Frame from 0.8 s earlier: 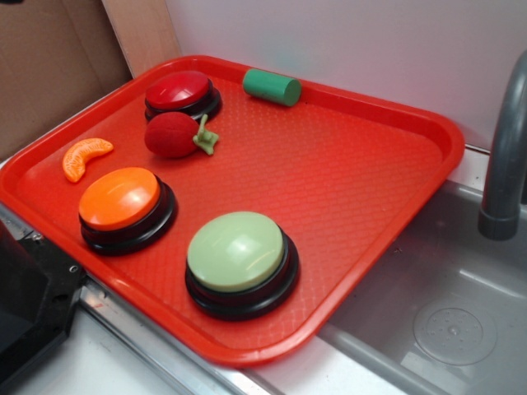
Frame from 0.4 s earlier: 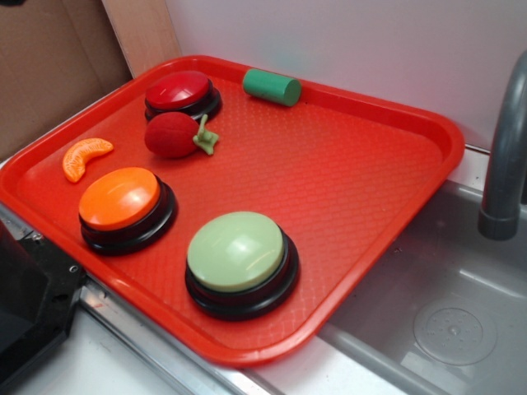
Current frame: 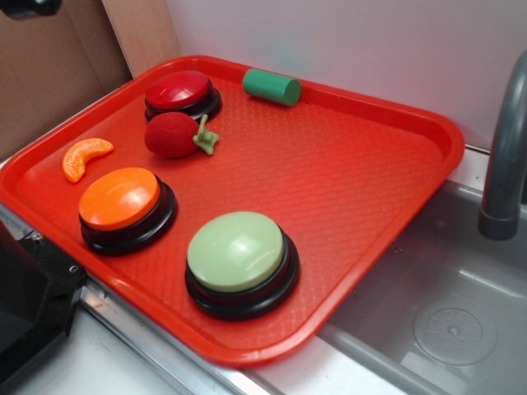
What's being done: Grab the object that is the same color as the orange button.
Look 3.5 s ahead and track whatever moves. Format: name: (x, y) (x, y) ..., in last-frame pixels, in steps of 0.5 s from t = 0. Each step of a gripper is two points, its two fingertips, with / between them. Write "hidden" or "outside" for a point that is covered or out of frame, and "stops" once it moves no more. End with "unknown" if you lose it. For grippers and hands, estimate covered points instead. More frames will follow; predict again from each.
orange toy fruit slice: (83, 156) (83, 156) (83, 156) (83, 156) (82, 156) (79, 155) (74, 153) (71, 114)
robot's right gripper: outside/(39, 8) (28, 76)/(91, 60) (42, 134)/(102, 122) (45, 162)/(102, 153) (55, 173)/(107, 161) (68, 169)/(98, 161) (66, 170)/(96, 163) (61, 120)/(92, 114)

